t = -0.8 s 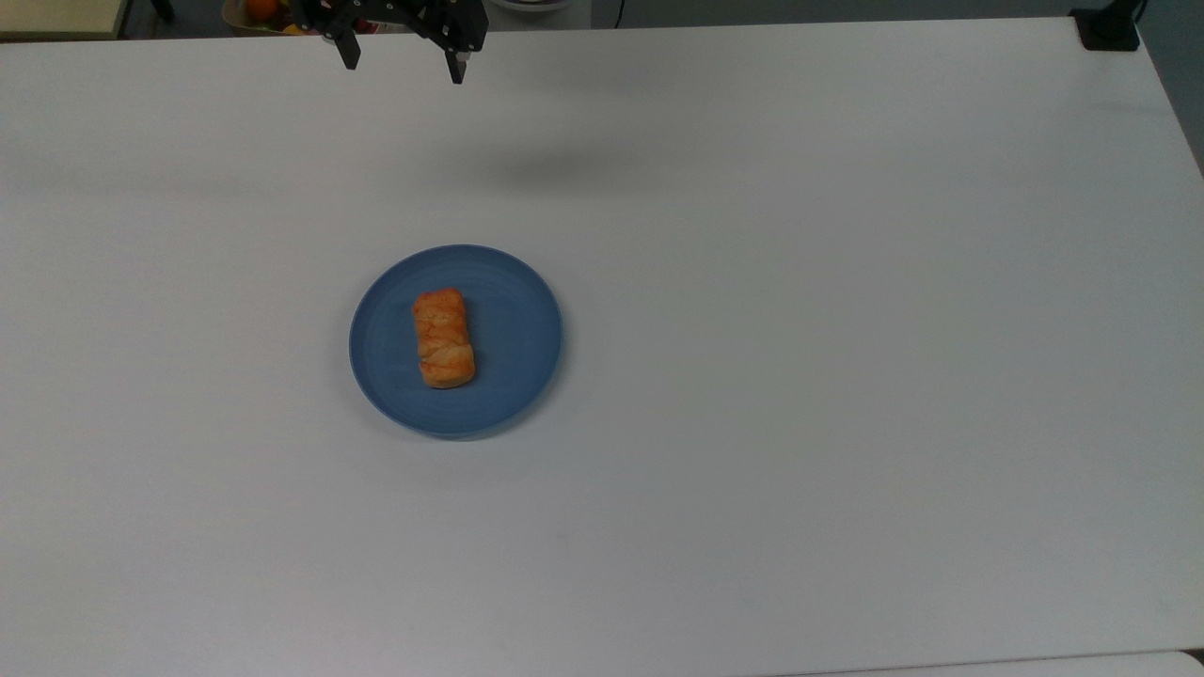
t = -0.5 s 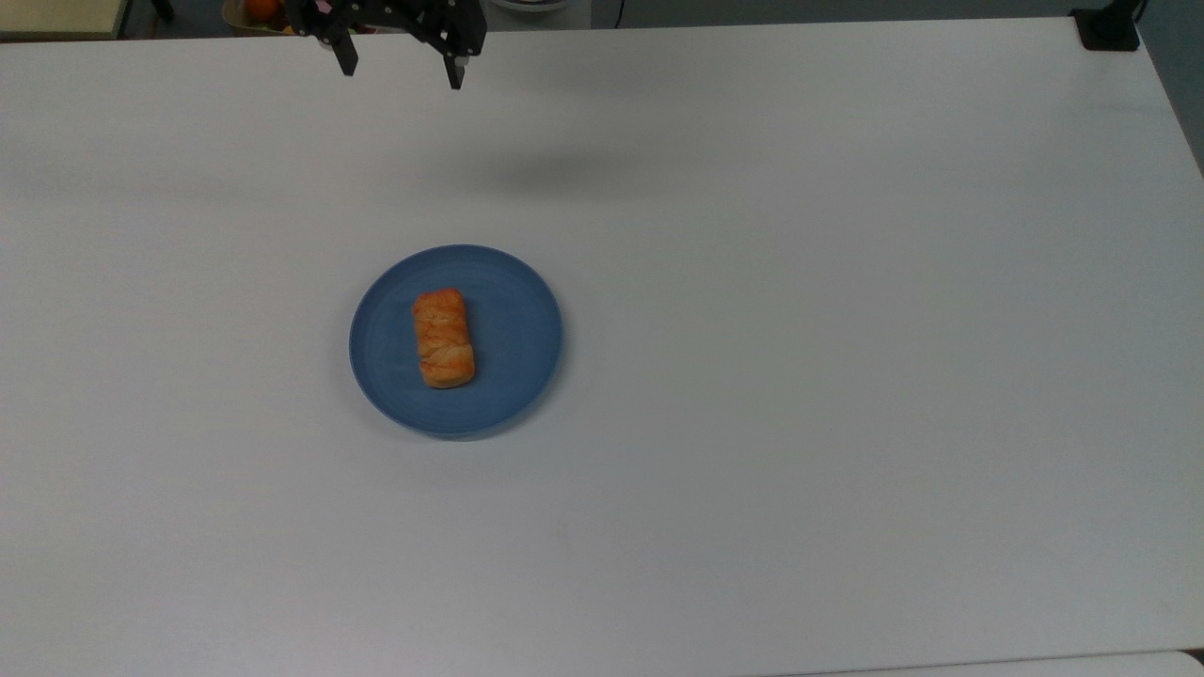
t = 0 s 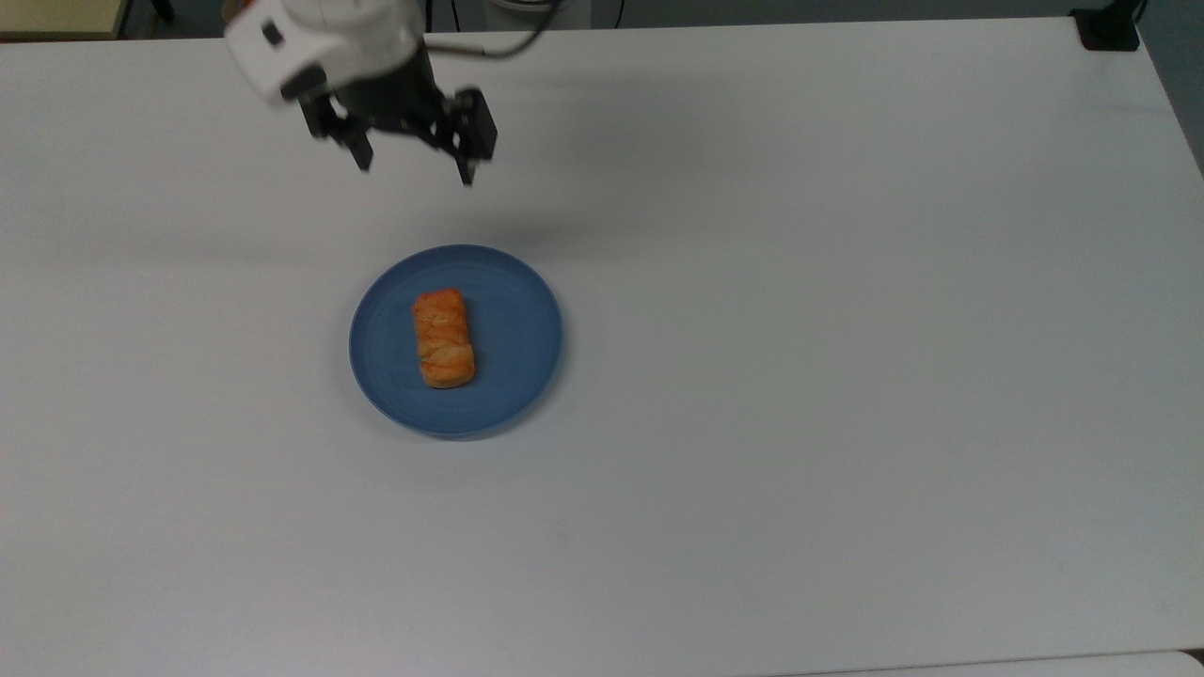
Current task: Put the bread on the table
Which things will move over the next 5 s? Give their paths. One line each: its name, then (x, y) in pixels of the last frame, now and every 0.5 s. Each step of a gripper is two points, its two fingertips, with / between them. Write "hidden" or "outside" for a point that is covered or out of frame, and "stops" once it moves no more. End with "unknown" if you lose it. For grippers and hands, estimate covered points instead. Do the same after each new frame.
golden brown bread: (444, 338) (444, 338) (441, 339) (437, 341) (432, 332) (415, 254) (422, 119) (446, 71) (447, 95) (450, 123) (447, 135)
gripper: (371, 162)/(464, 175) (388, 298)/(474, 306) (392, 338)/(471, 344) (421, 345)/(457, 347) (426, 342)/(445, 343) (405, 265)/(417, 266) (411, 104)/(422, 104) (450, 71)/(460, 71) (443, 106)/(453, 107) (448, 137)/(457, 137) (431, 144)/(479, 148)

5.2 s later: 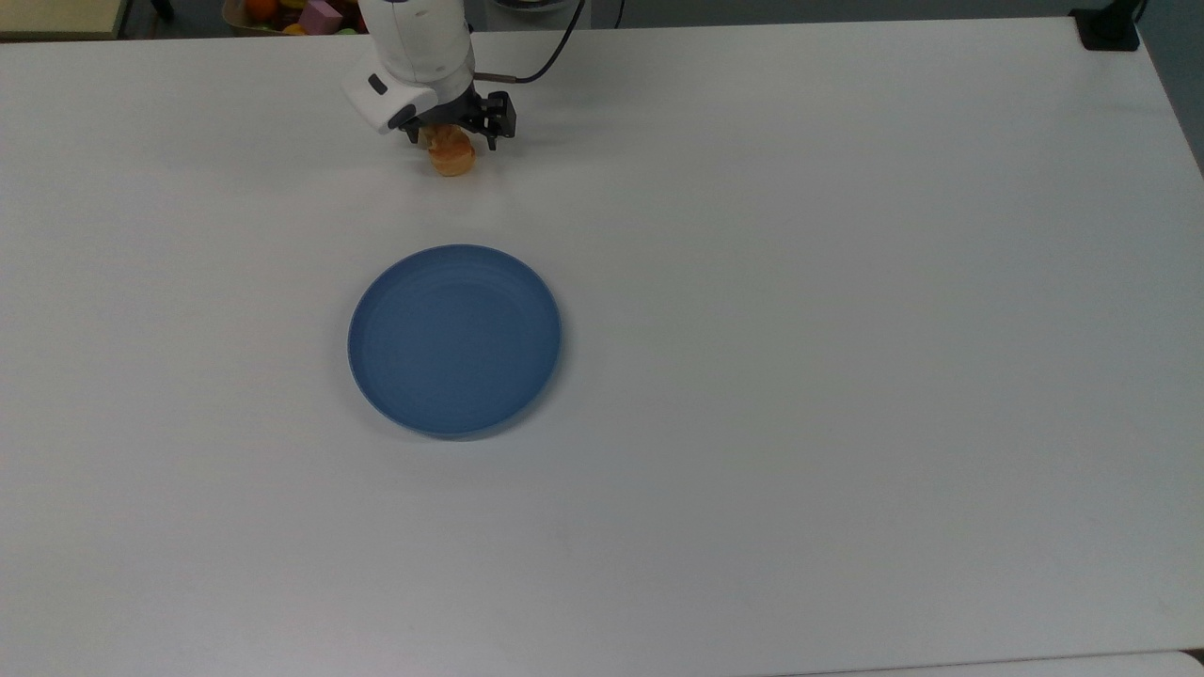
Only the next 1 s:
gripper: (420, 137)/(490, 143) (404, 120)/(479, 129) (381, 59)/(476, 67)

